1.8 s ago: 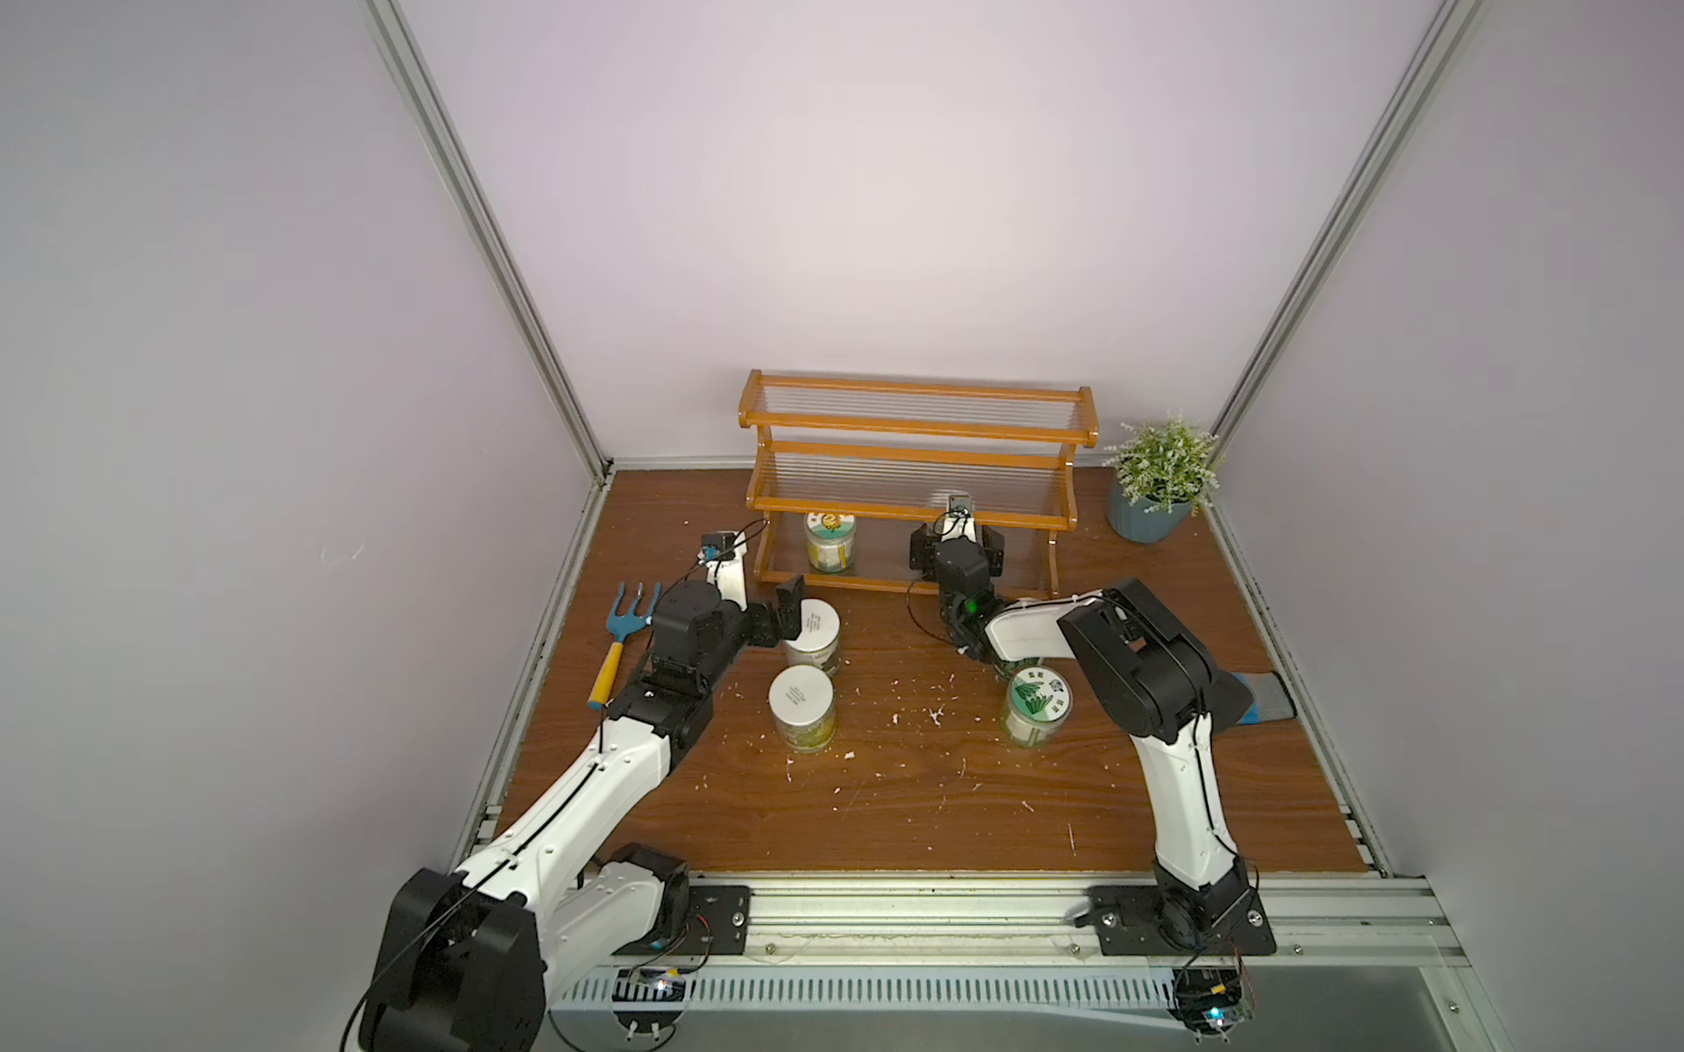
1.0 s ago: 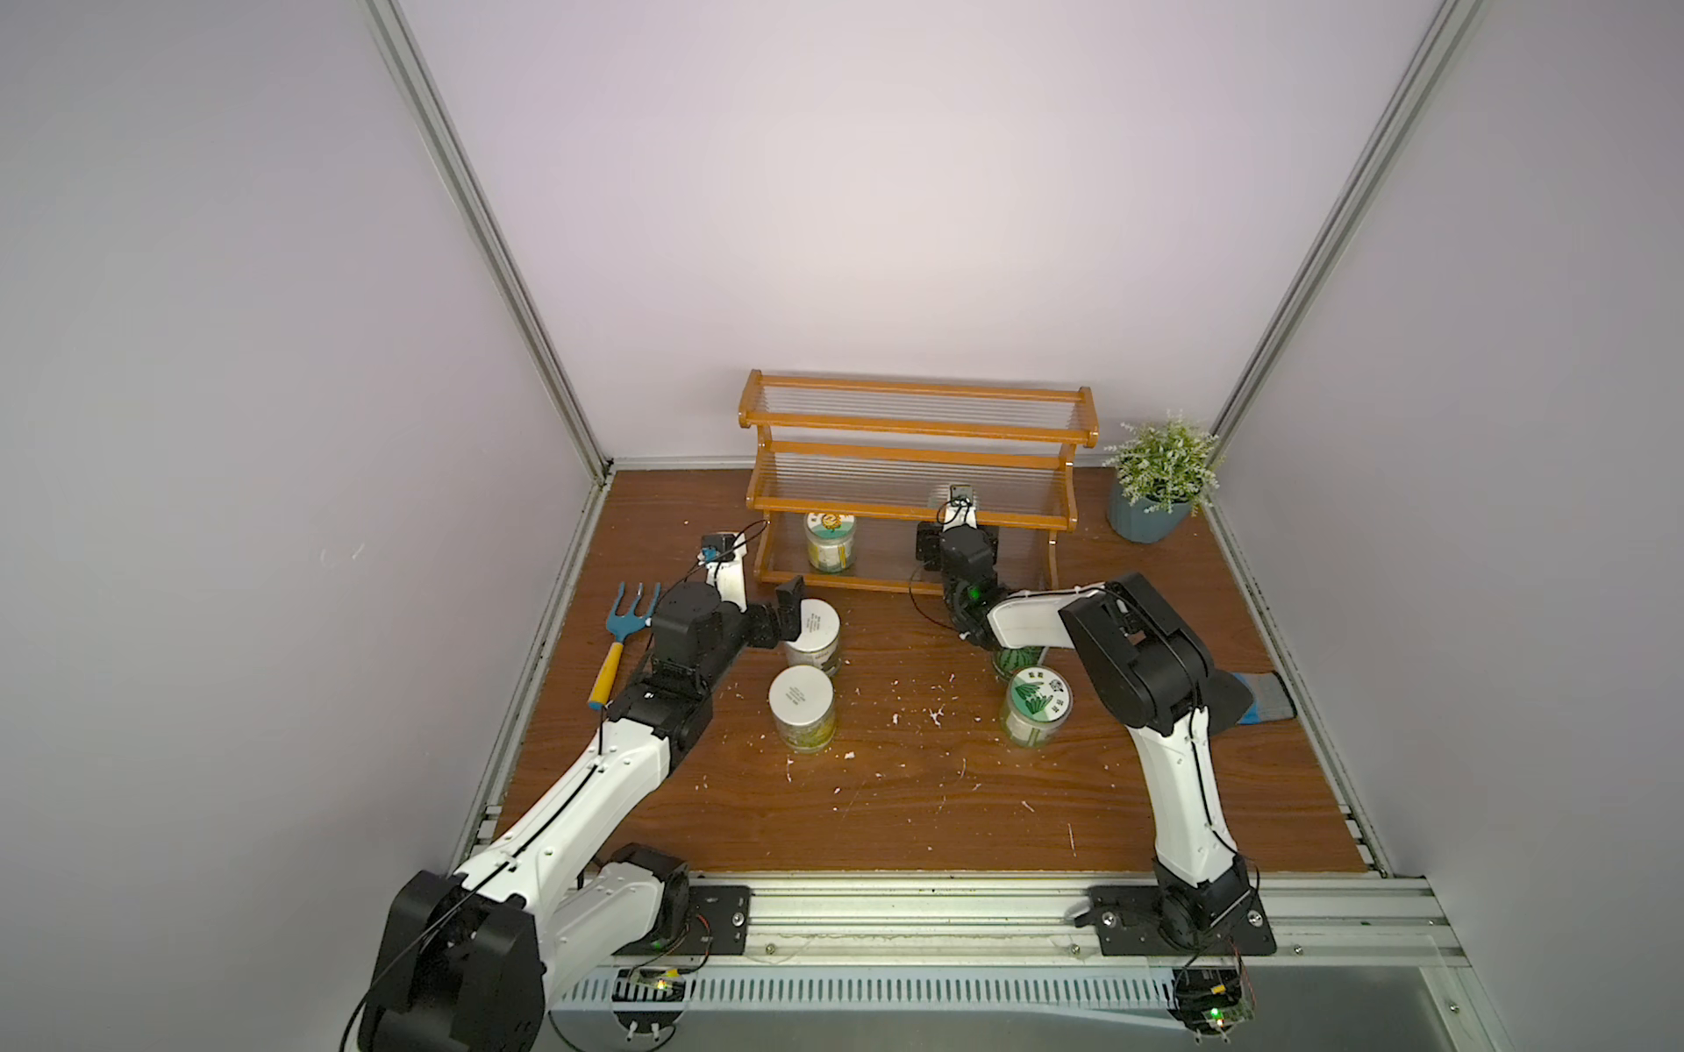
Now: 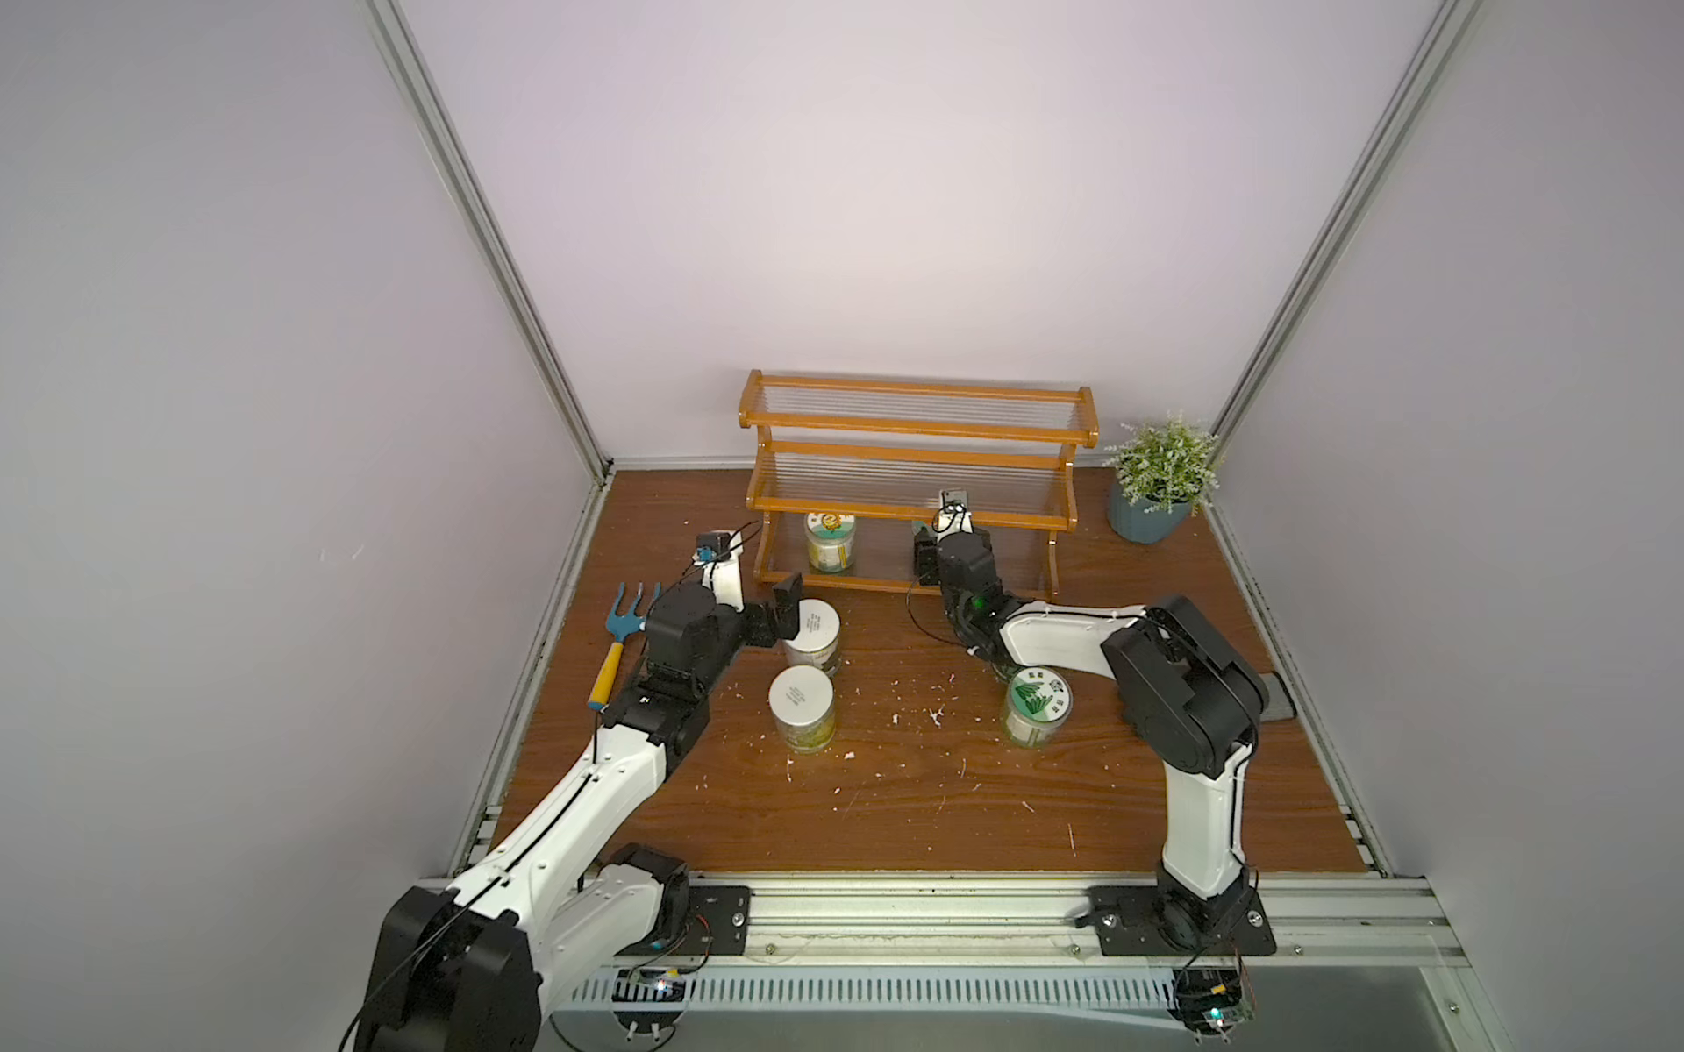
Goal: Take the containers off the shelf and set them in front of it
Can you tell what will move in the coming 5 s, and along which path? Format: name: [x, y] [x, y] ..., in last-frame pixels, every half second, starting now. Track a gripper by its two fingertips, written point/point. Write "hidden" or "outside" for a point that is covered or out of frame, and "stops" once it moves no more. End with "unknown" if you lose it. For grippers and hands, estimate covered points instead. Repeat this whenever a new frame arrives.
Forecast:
jar with red tomato lid: [950, 529] [950, 529] [948, 529] [942, 531] [945, 531] [945, 534] [939, 543] [930, 558] [926, 584] [939, 650] [976, 718]
robot's right gripper: [927, 527]/[956, 525] [912, 530]/[969, 528] [906, 525]/[962, 525] [915, 525]/[959, 526] [918, 526]/[962, 527] [917, 531]/[961, 530] [914, 524]/[959, 523] [909, 539]/[956, 536] [900, 585]/[949, 577] [916, 661]/[965, 642] [952, 730]/[997, 702]

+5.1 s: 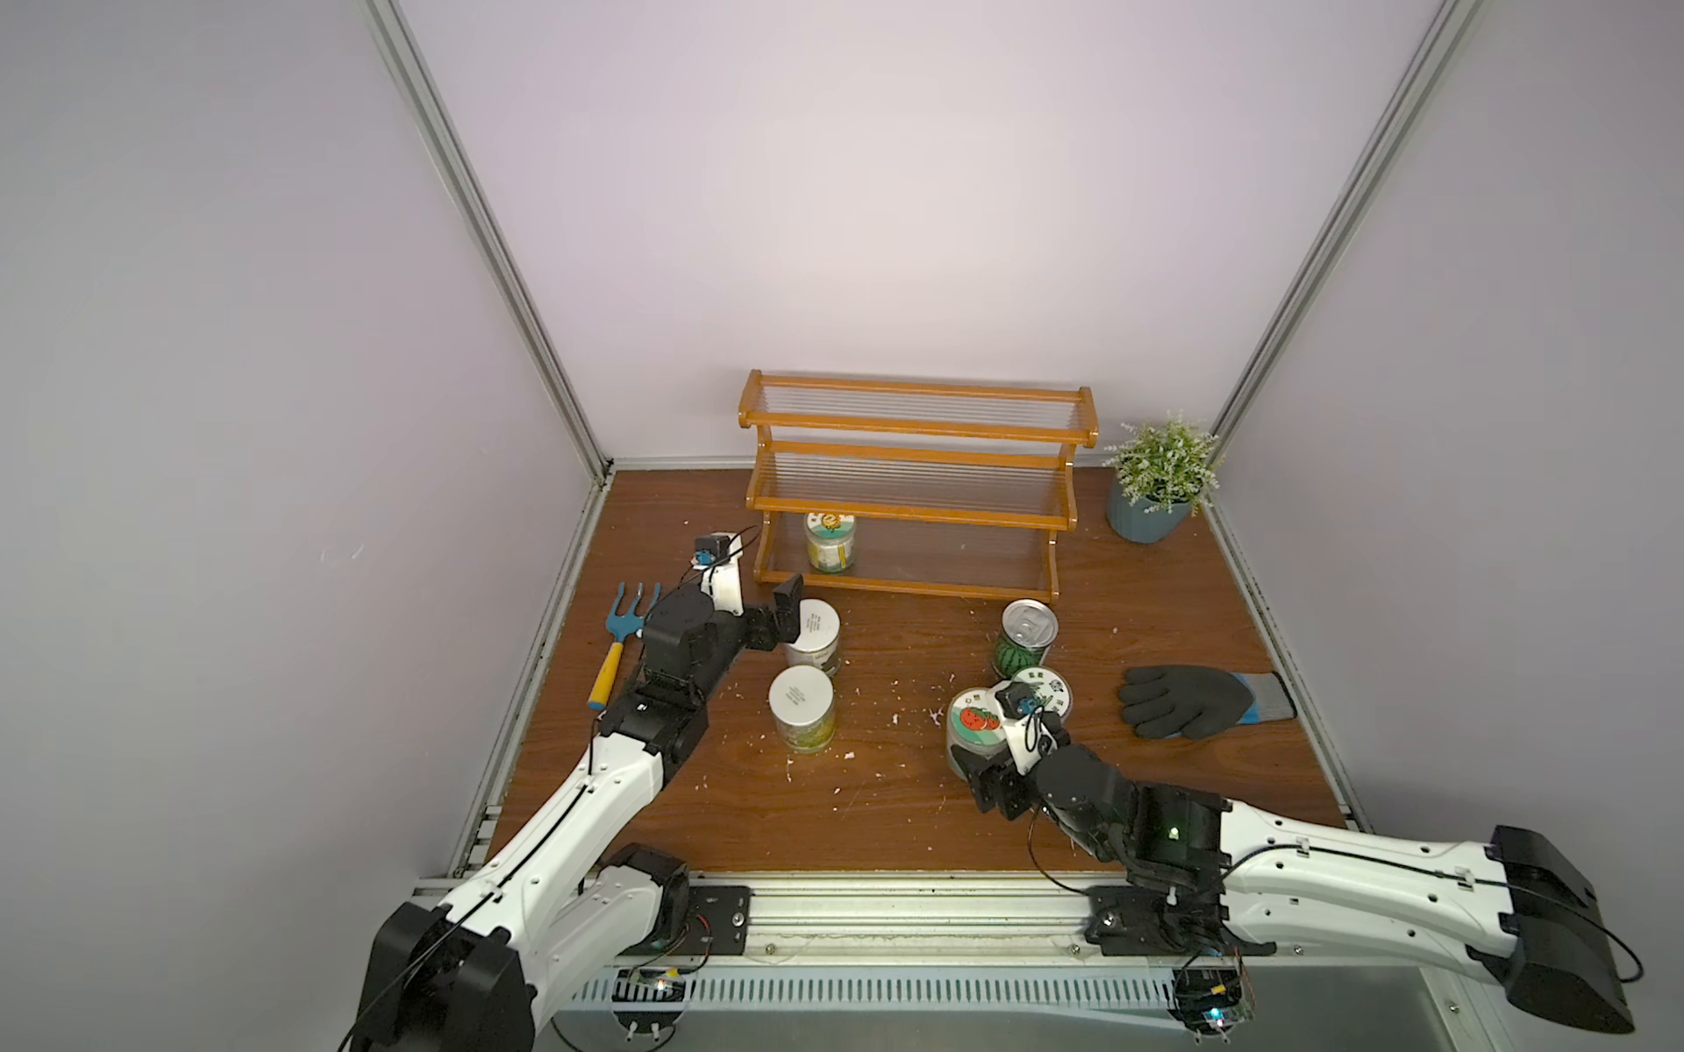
jar with red tomato lid: [979, 729] [1000, 744] [1021, 760] stops
robot's left gripper: [738, 572]/[800, 576] [736, 574]/[798, 579] [735, 574]/[798, 579] [735, 574]/[797, 579] [735, 574]/[797, 579] [736, 575]/[798, 579] [755, 553]/[816, 557] [784, 546]/[840, 551] [803, 547]/[857, 552] stops
robot's right gripper: [954, 746]/[999, 717] [988, 765]/[1036, 744] [997, 771]/[1046, 756] [1001, 771]/[1054, 760] [992, 775]/[1057, 760] [987, 763]/[1055, 748] [981, 705]/[1051, 691] [957, 627]/[1021, 620] [948, 610]/[1010, 603] stops

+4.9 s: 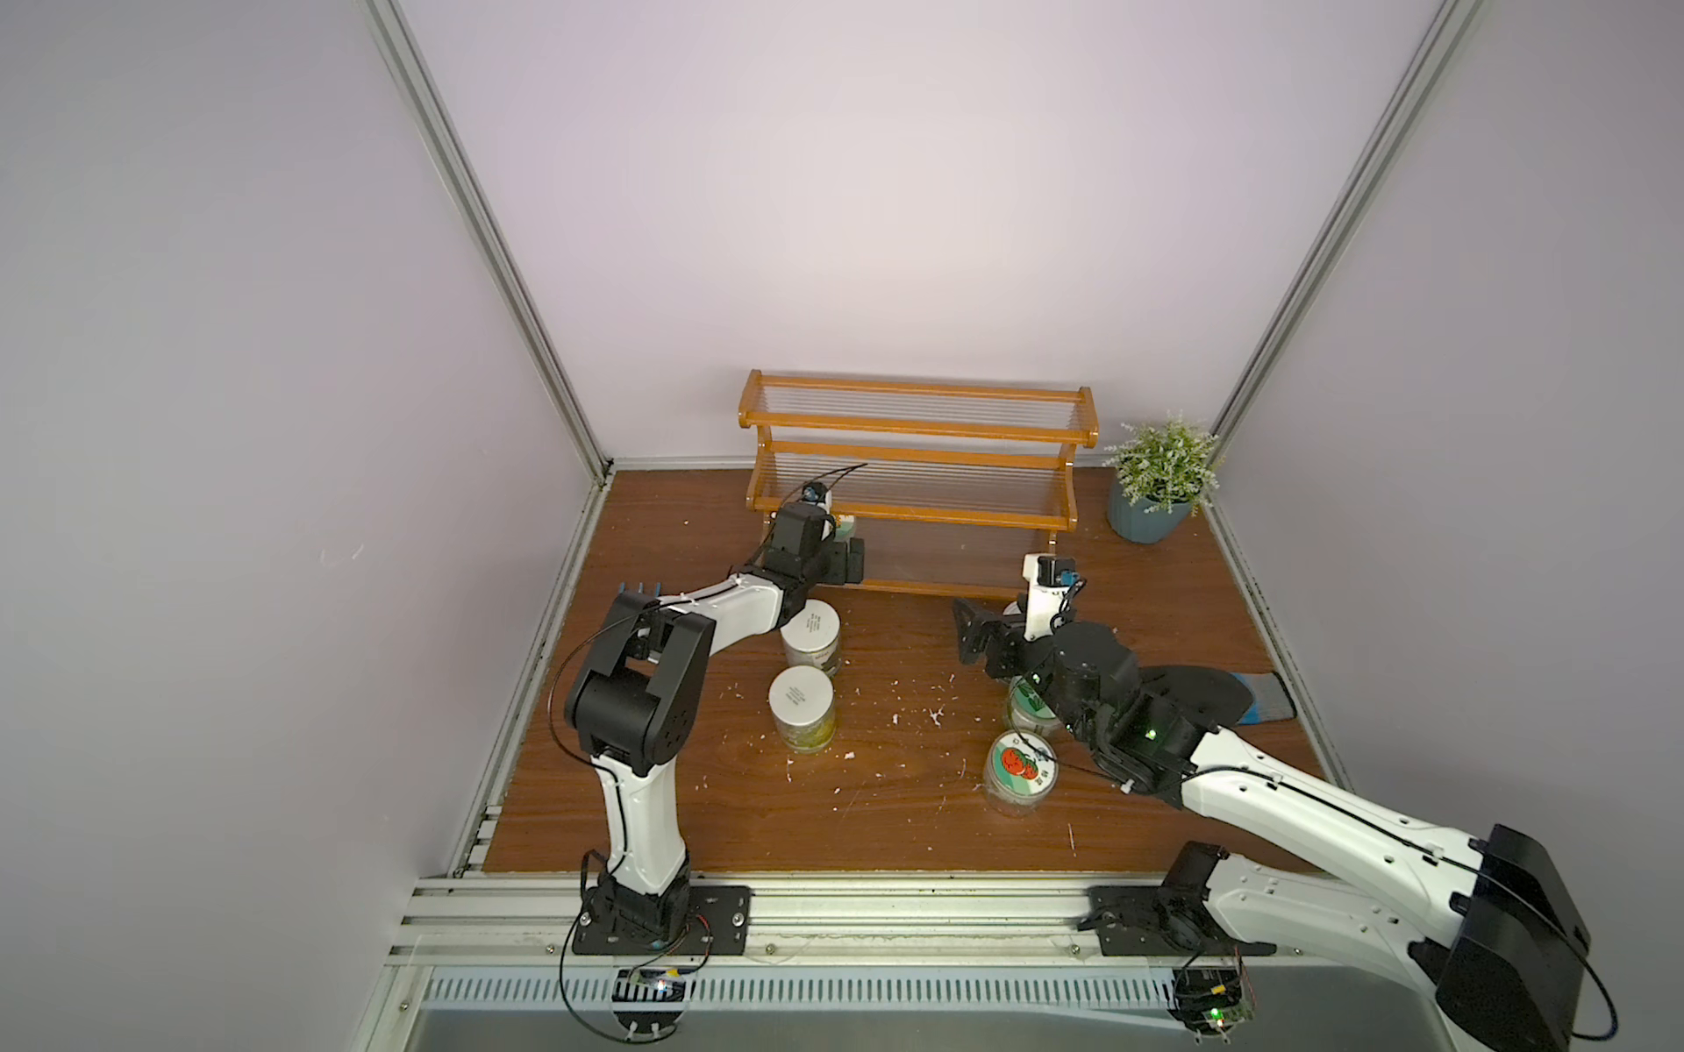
jar with sunflower lid: [832, 542] [834, 540] [834, 537] [832, 526] [842, 539] [853, 549] [857, 560] [866, 640] [866, 713] [852, 747] [829, 756]
robot's left gripper: [807, 542]/[861, 545] [813, 533]/[862, 535] [817, 532]/[858, 534] [815, 519]/[858, 522] [827, 533]/[869, 538] [831, 548]/[874, 556] [831, 554]/[876, 569] [848, 628]/[893, 655] [839, 704]/[882, 732] [825, 738]/[870, 762] [799, 758]/[845, 776]
robot's right gripper: [955, 600]/[1015, 595] [952, 601]/[1012, 596] [953, 601]/[1013, 597] [954, 603]/[1014, 598] [959, 599]/[1018, 594] [962, 598]/[1021, 594] [961, 600]/[1020, 595] [975, 600]/[1034, 595] [982, 601]/[1042, 596] [989, 601]/[1050, 595] [995, 599]/[1057, 593]

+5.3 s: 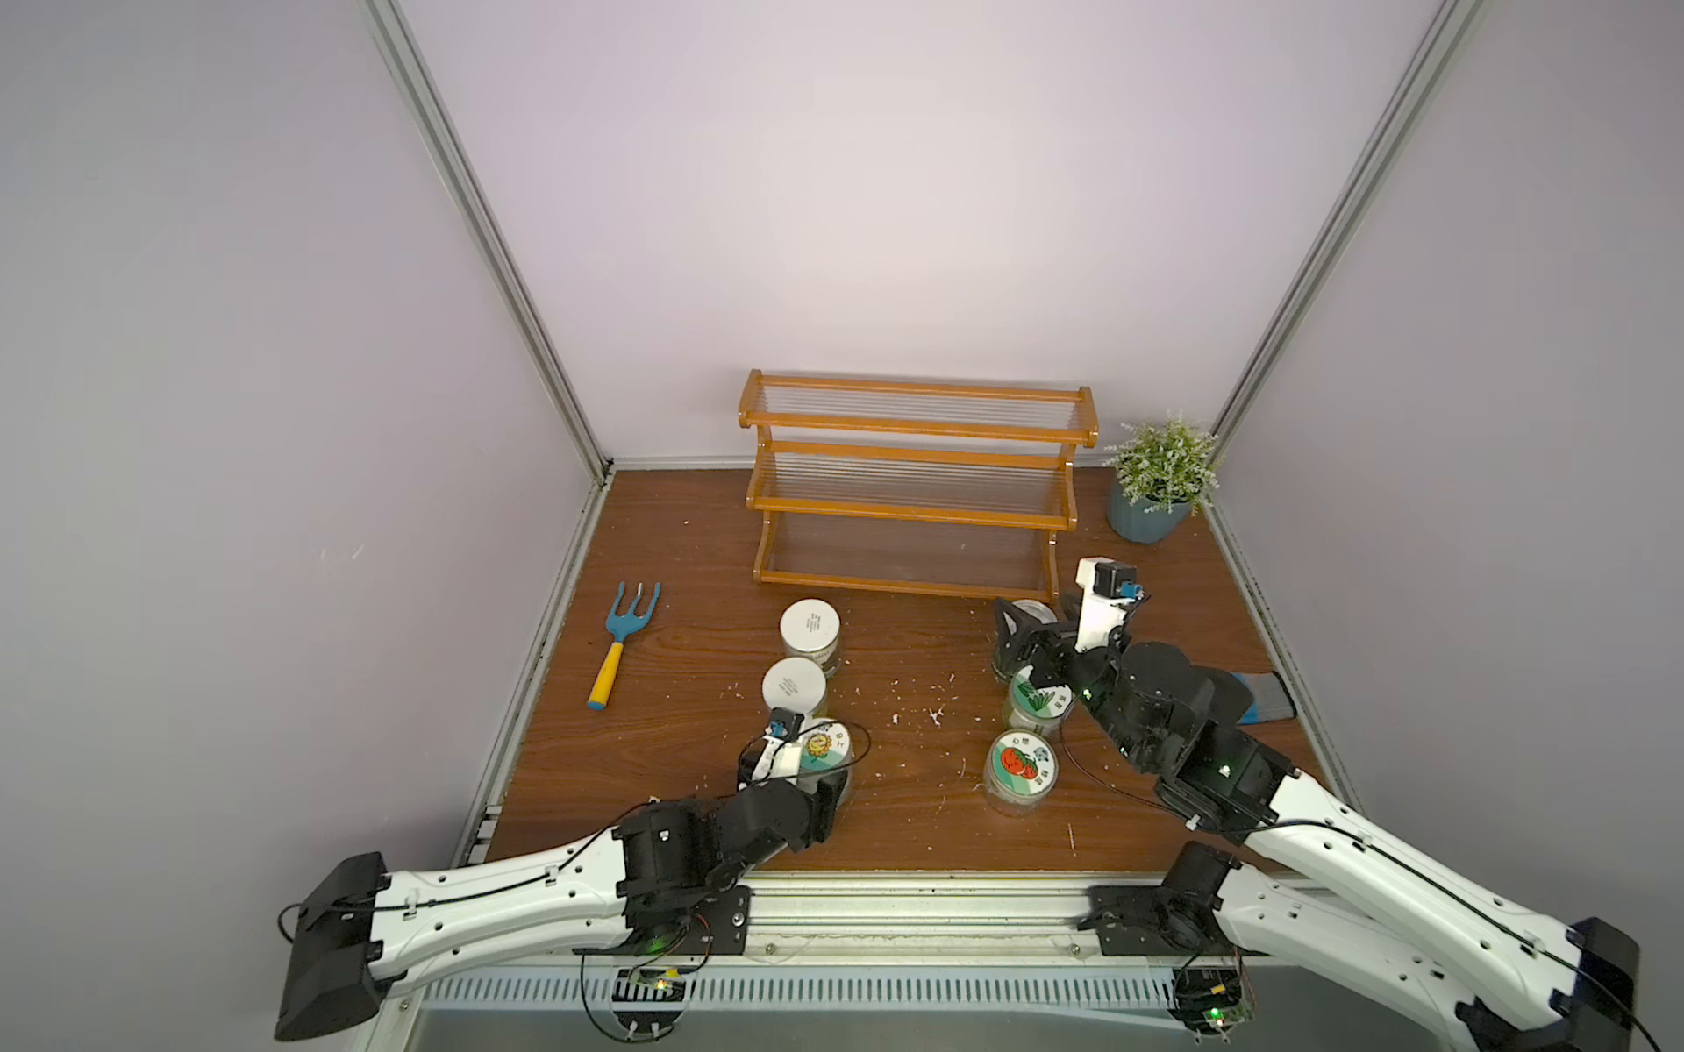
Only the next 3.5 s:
robot's left gripper: [796, 758]/[843, 773] [789, 760]/[850, 780] [809, 744]/[872, 772] [788, 665]/[861, 690] [695, 568]/[768, 568] [650, 592]/[717, 582] [660, 596]/[725, 591] [658, 611]/[721, 605]
robot's right gripper: [996, 599]/[1058, 593] [998, 598]/[1060, 592] [999, 603]/[1061, 596] [1025, 599]/[1091, 598] [1076, 588]/[1144, 595] [1099, 613]/[1167, 624] [1098, 622]/[1166, 627] [1098, 629]/[1167, 633]

